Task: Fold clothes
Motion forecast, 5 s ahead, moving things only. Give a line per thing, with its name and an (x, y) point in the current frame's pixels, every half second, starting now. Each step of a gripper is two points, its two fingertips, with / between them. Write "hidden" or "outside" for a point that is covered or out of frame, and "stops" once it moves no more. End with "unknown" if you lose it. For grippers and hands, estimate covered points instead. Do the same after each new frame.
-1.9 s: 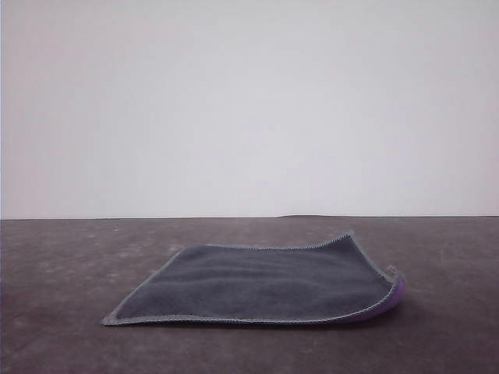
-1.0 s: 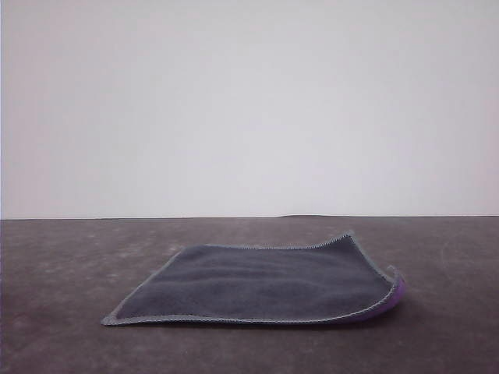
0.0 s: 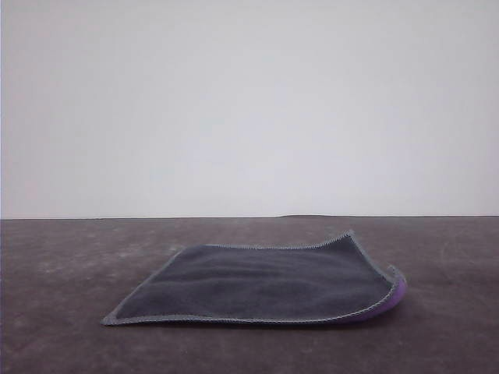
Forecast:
grey and purple cloth: (262, 284) (262, 284) (262, 284) (262, 284) (262, 284) (262, 284) (262, 284) (262, 284) (262, 283) (261, 281) (261, 271)
robot's left gripper: outside (88, 91)/(89, 90) (142, 198)/(143, 197) (158, 229)/(168, 222) (149, 236)/(177, 216) (149, 236)/(177, 216) (165, 216)/(191, 197) (181, 248)/(206, 228) (198, 248)/(222, 227) (210, 238)/(210, 237) (202, 216)/(203, 215)
robot's right gripper: outside (430, 99)/(430, 99) (380, 193)/(380, 193) (348, 207)/(368, 220) (344, 205)/(369, 223) (344, 207)/(370, 224) (340, 204)/(366, 221) (327, 229)/(351, 246) (322, 236)/(342, 251) (331, 242)/(331, 243) (331, 230)/(331, 230)

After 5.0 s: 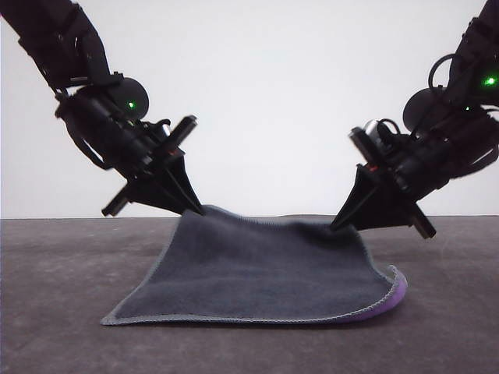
grey and purple cloth: (261, 271) (264, 262) (265, 263) (262, 283) (261, 290) (261, 290) (261, 290) (261, 290) (261, 290) (259, 289) (255, 289)
robot's left gripper: (202, 216)/(203, 215) (178, 215)/(180, 213) (166, 214)/(168, 212) (157, 222)/(183, 194) (161, 218)/(186, 189) (157, 155)/(178, 140) (94, 78)/(117, 69) outside/(8, 167) outside/(15, 138) (2, 140)/(31, 131) (2, 140)/(31, 131)
robot's right gripper: (331, 230)/(331, 230) (351, 217)/(351, 217) (369, 215)/(369, 217) (364, 208)/(375, 223) (365, 202)/(388, 231) (390, 87)/(410, 108) outside outside (429, 193)/(477, 234) (358, 244)/(400, 288) (349, 268)/(358, 277)

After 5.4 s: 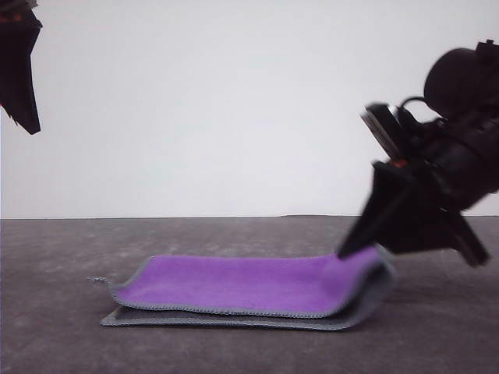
grey and purple cloth: (253, 288) (216, 280) (198, 272) (190, 276) (189, 280) stops
robot's left gripper: (2, 140)/(31, 131) (2, 140)/(32, 131) (2, 140)/(31, 131) (2, 140)/(31, 131) (2, 140)/(31, 131) outside/(26, 130) outside/(20, 130) (6, 133)/(7, 133) (12, 130)/(13, 129) outside outside
robot's right gripper: (337, 258)/(337, 258) (223, 229)/(224, 229) (164, 207)/(164, 208) (148, 182)/(175, 229) (159, 180)/(185, 227) (354, 157)/(389, 176) (466, 128)/outside (487, 134)/(487, 134) stops

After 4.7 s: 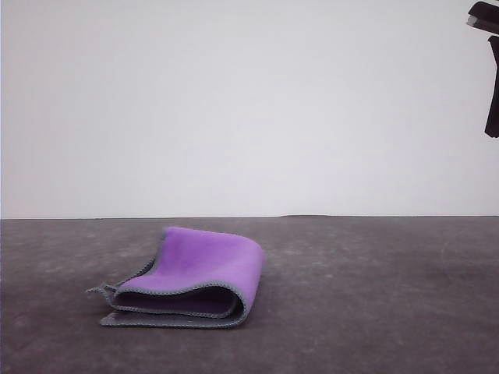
robot's right gripper: (487, 133)/(487, 134) (487, 134)/(487, 134) (487, 133)/(487, 134) (487, 133)/(487, 134) (479, 99)/(479, 99) outside outside outside outside stops

